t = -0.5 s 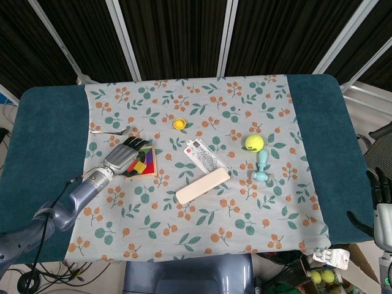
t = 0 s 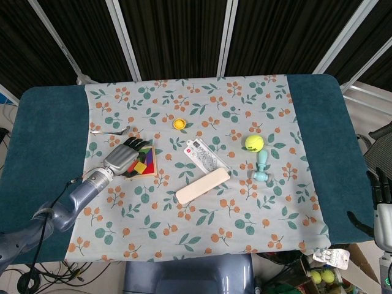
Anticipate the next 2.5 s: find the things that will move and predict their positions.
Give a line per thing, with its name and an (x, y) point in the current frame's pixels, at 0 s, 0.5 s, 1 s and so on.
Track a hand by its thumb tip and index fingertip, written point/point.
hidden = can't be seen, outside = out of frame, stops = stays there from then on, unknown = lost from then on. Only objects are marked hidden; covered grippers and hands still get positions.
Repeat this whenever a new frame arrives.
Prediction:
left hand: (137, 171)/(149, 142) (137, 171)/(149, 143) (137, 171)/(149, 143) (138, 171)/(150, 144) (133, 164)/(146, 141) (102, 175)/(108, 138)

